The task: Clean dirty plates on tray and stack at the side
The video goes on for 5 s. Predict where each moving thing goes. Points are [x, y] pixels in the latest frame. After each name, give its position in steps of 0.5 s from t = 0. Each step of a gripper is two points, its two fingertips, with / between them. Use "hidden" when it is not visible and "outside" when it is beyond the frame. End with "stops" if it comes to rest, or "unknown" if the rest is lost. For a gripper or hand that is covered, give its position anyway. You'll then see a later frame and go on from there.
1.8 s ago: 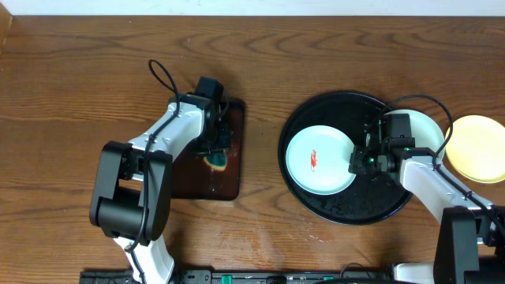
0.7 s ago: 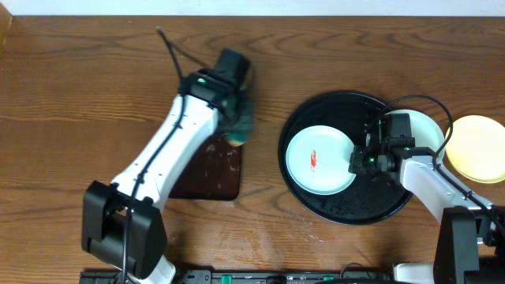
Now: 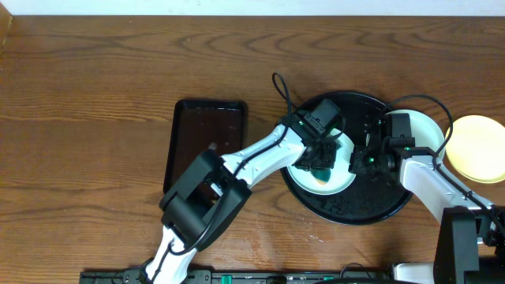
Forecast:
green and yellow sponge: [323, 163] [310, 155] [324, 162] [322, 167] [302, 155] [272, 137] [226, 146] [207, 160] stops
pale green plate: [321, 159] [320, 158] [320, 158] [320, 159] [319, 158] [318, 159] [328, 157] [338, 151] [336, 140] [327, 130] [326, 131]
robot's left gripper: [325, 164]/[327, 165] [294, 158]/[296, 158] [328, 160]/[330, 161] [328, 177]/[329, 177] [288, 151]/[290, 151] [276, 139]/[278, 139] [208, 136]/[212, 136] [195, 134]/[214, 131] [173, 127]/[210, 120] stops
robot's right gripper: [355, 163]/[355, 163] [354, 164]/[354, 164] [353, 165]/[353, 165] [353, 165]/[353, 165] [352, 165]/[352, 165] [352, 162]/[352, 162] [362, 158]/[362, 158] [375, 149]/[375, 149] [365, 138]/[365, 138] [353, 124]/[353, 124] [348, 127]/[348, 127]

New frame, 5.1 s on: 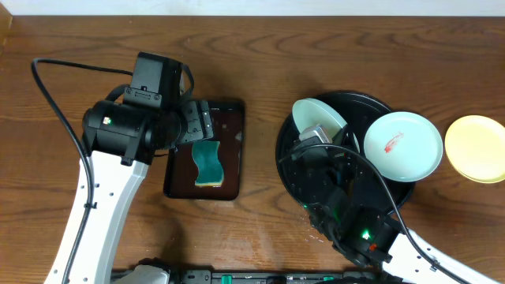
pale green plate: [325, 132] [325, 132] [325, 132] [325, 132] [335, 141] [389, 119] [467, 131] [480, 145] stops
robot's right gripper: [348, 127]/[348, 127] [348, 127]/[348, 127] [348, 127]/[348, 127] [348, 127]/[348, 127] [364, 130]/[364, 130] [418, 124]/[418, 124] [499, 164]/[499, 164] [499, 159]/[501, 171] [443, 125]/[458, 132] [442, 145]/[450, 148] [438, 133]/[452, 138]

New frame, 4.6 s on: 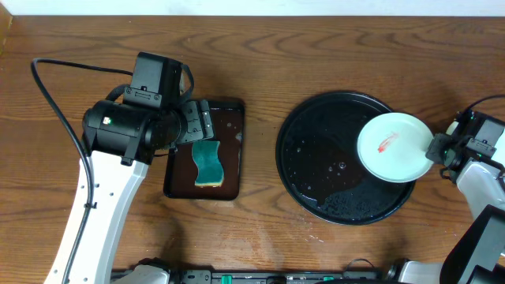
green and yellow sponge: [208, 163] [208, 163] [208, 163] [208, 163] [208, 163] [208, 163] [208, 163] [209, 160] [208, 161] [208, 164] [236, 150]
pale green plate: [396, 147] [393, 145] [389, 144] [359, 152] [335, 163] stops
robot's left gripper: [172, 127]/[210, 120] [172, 127]/[210, 120] [172, 127]/[210, 120] [172, 127]/[210, 120] [172, 127]/[210, 120] [179, 139]/[208, 134] [202, 154]/[216, 152] [201, 154]/[213, 153] [199, 160]/[215, 157] [208, 165]/[210, 165] [207, 132]/[209, 132]
robot's right gripper: [440, 145]/[450, 149] [437, 132]/[452, 136] [427, 151]/[427, 151] [375, 159]/[375, 159] [357, 156]/[372, 157] [350, 154]/[364, 154] [350, 159]/[363, 159] [352, 162]/[361, 162] [358, 165]/[368, 165] [366, 166]/[378, 168] [365, 157]/[377, 159]

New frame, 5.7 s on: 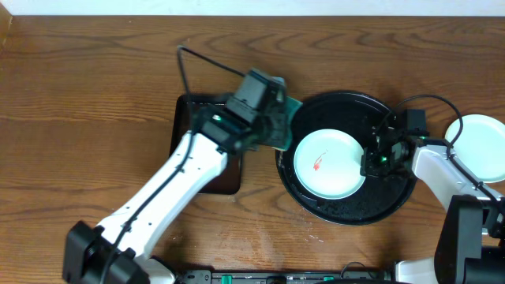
green and yellow sponge: [285, 124] [309, 142] [319, 158] [318, 160] [332, 164] [310, 154] [325, 158] [329, 174] [306, 157] [312, 137] [279, 131]
robot's left gripper: [280, 126]/[282, 126] [323, 155]/[324, 155] [308, 160]/[310, 161] [320, 156]/[322, 157] [329, 174]/[331, 174] [295, 151]/[297, 152] [326, 162]/[328, 162] [336, 181]/[337, 182] [293, 155]/[295, 155] [308, 138]/[309, 137] [335, 174]/[337, 174]

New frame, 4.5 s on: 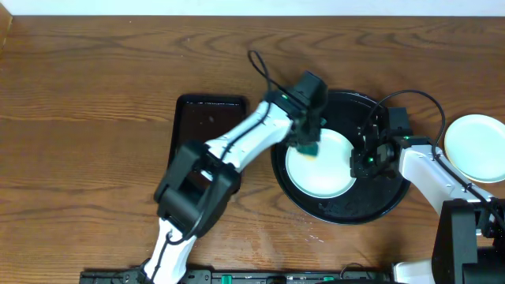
green and yellow sponge: [312, 137] [279, 131] [245, 125] [220, 131] [215, 147] [217, 153] stops
pale green plate: [321, 163] [321, 165] [321, 166] [319, 168] [328, 161] [349, 147] [348, 142] [339, 141] stops
robot's left gripper: [308, 138]/[309, 137] [335, 174]/[337, 174] [266, 133]/[268, 133] [211, 136]/[213, 136] [207, 135]/[217, 134] [192, 122]/[218, 118] [186, 128]/[221, 122] stops
robot's right gripper: [356, 169]/[356, 169] [358, 169]/[358, 169] [358, 169]/[358, 169] [350, 171]/[353, 171] [350, 168]/[350, 168] [393, 146]/[393, 146] [384, 141]/[384, 141] [370, 139]/[370, 139] [364, 137]/[364, 137] stops

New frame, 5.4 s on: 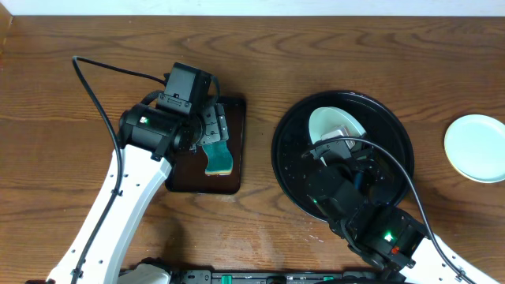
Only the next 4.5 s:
pale green plate: [339, 139] [330, 149] [402, 124] [475, 139] [479, 147] stops
robot's right gripper: [365, 136]/[365, 136] [366, 140]/[366, 140] [447, 138]/[447, 138] [503, 174]/[503, 174] [463, 106]/[482, 135] [341, 127]/[377, 114] [358, 130]/[400, 120] [355, 162]/[395, 154] [355, 166]/[394, 160] [355, 166]/[394, 160]

